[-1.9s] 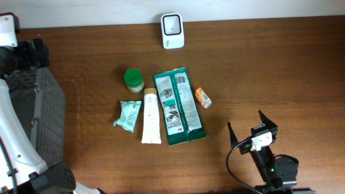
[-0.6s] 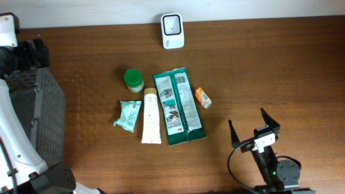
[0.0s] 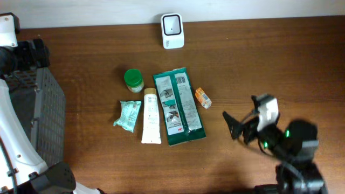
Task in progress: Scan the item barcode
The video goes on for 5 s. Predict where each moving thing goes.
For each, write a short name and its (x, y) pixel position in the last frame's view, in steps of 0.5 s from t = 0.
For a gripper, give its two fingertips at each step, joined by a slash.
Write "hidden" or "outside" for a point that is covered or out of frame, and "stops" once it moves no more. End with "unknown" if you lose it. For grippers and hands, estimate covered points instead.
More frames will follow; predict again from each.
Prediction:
small orange packet: (203, 98) (203, 98) (205, 97) (206, 96) hidden hidden (218, 99) (216, 99) (210, 100) (208, 101) (207, 102)
robot's right gripper: (224, 113)/(250, 99) (213, 91)/(232, 84) (197, 98)/(211, 93) (207, 99)/(210, 98) (229, 85)/(230, 85) (199, 101)/(214, 95) (232, 90)/(237, 90) (219, 99)/(222, 98) (210, 101)/(219, 100) (209, 104)/(217, 105) (211, 109)/(211, 109)

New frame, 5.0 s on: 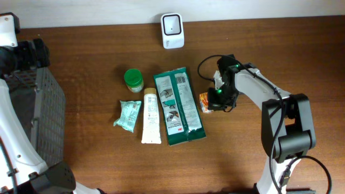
small orange packet: (207, 102) (197, 86) (200, 85) (192, 56) (181, 25) hidden hidden hidden hidden (258, 53) (263, 77)
robot's right gripper: (211, 109)/(211, 109) (201, 94)/(201, 94) (205, 96)/(205, 96) (201, 83)/(201, 83) (187, 18)/(187, 18) (183, 20)/(183, 20) (178, 22)/(178, 22) (181, 24)/(181, 24) (184, 32)/(184, 32) (264, 62)/(264, 62) (272, 101)/(272, 101)

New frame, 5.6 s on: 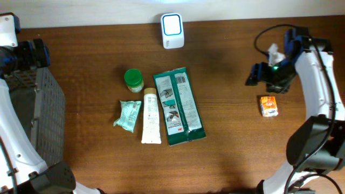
large green and white flat pack: (179, 106) (179, 106) (178, 106) (176, 105) (180, 99) (184, 93) (190, 81) (196, 69) (202, 28) (198, 22) (199, 26)
white tube with gold cap: (151, 116) (151, 116) (151, 116) (150, 117) (146, 118) (142, 119) stops
robot's right gripper: (247, 84)/(266, 90) (199, 94)/(214, 94) (186, 104)/(199, 104) (175, 100)/(184, 103) (162, 103)/(162, 103) (183, 92)/(183, 92) (189, 91)/(189, 91) (196, 72)/(197, 72) (198, 15)/(198, 15) (198, 24)/(199, 24) (200, 27)/(200, 27)

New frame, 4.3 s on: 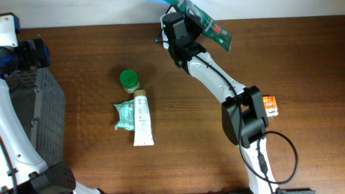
large green and white flat pack: (197, 19) (199, 25) hidden (266, 68) (262, 76) (258, 86) (254, 96) stops
white tube with gold cap: (142, 119) (142, 119) (142, 119) (142, 119) (142, 119) (142, 119) (142, 119) (146, 118) (149, 118) (153, 118) (179, 88)
robot's right gripper: (197, 18)/(197, 18) (199, 25)/(199, 25) (206, 36)/(206, 36) (262, 60)/(263, 60) (268, 90)/(275, 94) (256, 81)/(270, 85) (187, 87)/(201, 86) (150, 110)/(162, 110) (139, 122)/(143, 123) (150, 122)/(150, 122) (179, 96)/(179, 96)

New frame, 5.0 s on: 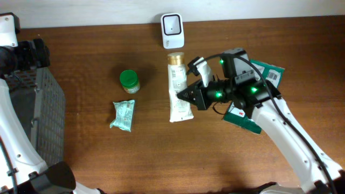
white tube with gold cap: (179, 88) (180, 92) (183, 31) (184, 23) (184, 16) (186, 20) (188, 14) (187, 13) hidden hidden (237, 76)
robot's right gripper: (179, 96)/(179, 96) (181, 100)/(181, 100) (183, 40)/(184, 40) (191, 20)/(191, 20) (188, 21)/(188, 21) (190, 22)/(190, 22) (191, 24)/(191, 24) (189, 21)/(189, 20) (191, 29)/(191, 29) (227, 39)/(227, 39) (233, 88)/(233, 88)

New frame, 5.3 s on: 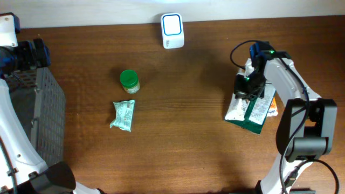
white tube with gold cap: (241, 92) (247, 97) (252, 100) stops
small jar with green lid: (130, 81) (130, 81) (130, 81) (130, 81) (130, 81) (130, 81) (130, 81) (142, 83) (195, 76) (190, 87) (187, 96)
robot's right gripper: (239, 98)/(239, 98) (243, 99)/(257, 103) (209, 71)/(233, 69) (132, 84)/(152, 69) (124, 86)/(140, 70) (120, 84)/(136, 68) (122, 84)/(134, 72) (132, 84)/(143, 74) (184, 72)/(198, 66) (179, 89)/(192, 83) (178, 100)/(197, 91)

